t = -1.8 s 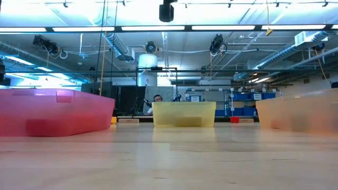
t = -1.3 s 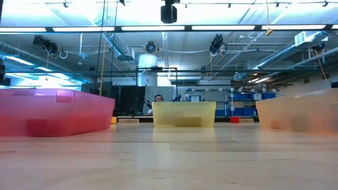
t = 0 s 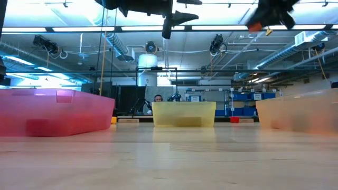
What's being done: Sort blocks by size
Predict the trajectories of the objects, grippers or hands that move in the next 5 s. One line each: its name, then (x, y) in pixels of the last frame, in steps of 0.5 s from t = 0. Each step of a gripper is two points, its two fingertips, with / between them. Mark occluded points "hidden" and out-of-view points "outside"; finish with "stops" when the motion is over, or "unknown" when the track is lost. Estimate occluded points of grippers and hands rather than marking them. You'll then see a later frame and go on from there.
small orange block: (255, 27) (284, 74) hidden hidden hidden hidden hidden hidden hidden hidden hidden
small red cube: (234, 120) (234, 120) (234, 120) (234, 120) (234, 120) (234, 120) (234, 120) (234, 120) (234, 120) (235, 120) (237, 113)
robot's left gripper: (199, 14)/(202, 0) (196, 19)/(200, 7) (181, 21)/(184, 13) (160, 28)/(164, 23) (146, 35)/(150, 30) (146, 33)/(151, 28) (147, 36)/(152, 32) (148, 39)/(153, 35) (147, 39)/(152, 36) (146, 42)/(151, 39) (146, 43)/(151, 40)
robot's right gripper: (244, 25)/(247, 29) (274, 78)/(280, 79) (292, 106)/(302, 108) (283, 100)/(302, 105) (261, 56)/(275, 64) (229, 40)/(240, 49) (212, 64)/(224, 70) (223, 95)/(236, 97) (227, 115)/(243, 115) (229, 123)/(243, 123) (233, 124)/(241, 124)

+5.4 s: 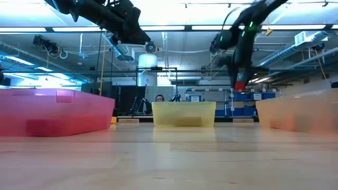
small red cube: (240, 85) (272, 69) hidden hidden hidden hidden hidden hidden hidden hidden hidden
robot's left gripper: (146, 43)/(151, 40) (147, 38)/(152, 35) (150, 30)/(155, 28) (148, 17)/(154, 14) (143, 4)/outside (145, 9)/(151, 4) (149, 14)/(155, 8) (150, 12)/(156, 5) (150, 10)/(157, 3) (150, 9)/(157, 1) (159, 0)/outside
robot's right gripper: (233, 93)/(241, 94) (258, 57)/(267, 58) (290, 84)/(301, 85) (298, 85)/(317, 87) outside outside outside outside outside (252, 0)/(253, 10) outside

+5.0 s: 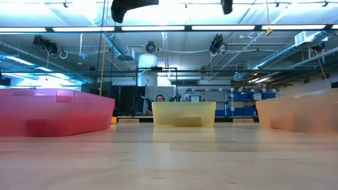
long green block: hidden hidden hidden hidden (168, 2) (104, 35) hidden hidden hidden hidden hidden
robot's left gripper: (159, 0)/outside outside outside outside outside (118, 37)/(120, 32) (55, 85)/(60, 82) (43, 95)/(54, 88) (47, 77)/(58, 70) outside/(3, 52) outside
robot's right gripper: outside outside outside outside outside outside/(194, 14) (191, 9)/(195, 24) (191, 8)/(195, 23) (191, 8)/(195, 23) (195, 6)/(198, 21) (196, 7)/(199, 22)

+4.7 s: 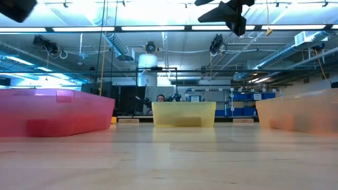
long green block: hidden hidden hidden hidden hidden hidden hidden hidden (32, 58) (58, 77) hidden
robot's left gripper: outside outside outside outside outside outside outside outside (29, 63)/(34, 59) (58, 81)/(63, 77) (64, 81)/(71, 74)

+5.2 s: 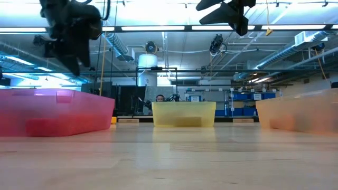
robot's left gripper: (77, 76)/(86, 68) (102, 67)/(116, 59) (93, 83)/(109, 79) (90, 106)/(107, 105) (89, 118)/(106, 117) (91, 121)/(107, 120) (90, 125)/(105, 125) (92, 128)/(103, 127) (97, 123)/(105, 124) (89, 112)/(96, 113) (135, 88)/(141, 85)
robot's right gripper: (197, 11)/(200, 24) (197, 11)/(200, 24) (198, 11)/(200, 23) (200, 14)/(202, 26) (201, 16)/(204, 28) (201, 16)/(204, 28) (201, 16)/(204, 28) (201, 16)/(204, 28) (202, 15)/(204, 27) (208, 7)/(209, 21) (208, 5)/(210, 19)

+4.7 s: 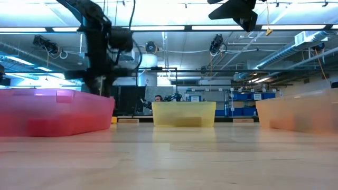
plain wooden block: hidden (158, 75) (167, 93) (172, 102) hidden hidden hidden hidden hidden hidden hidden
robot's left gripper: (97, 103)/(105, 103) (156, 78)/(162, 75) (171, 98)/(178, 96) (172, 93)/(179, 91) (172, 70)/(177, 69) (148, 46)/(153, 38) (151, 35)/(156, 15) (157, 26)/(161, 6) (158, 28)/(163, 9) stops
robot's right gripper: (209, 5)/(210, 19) (206, 6)/(209, 20) (204, 8)/(208, 22) (204, 10)/(209, 23) (211, 15)/(215, 29) (314, 29)/(310, 52) outside outside outside outside outside

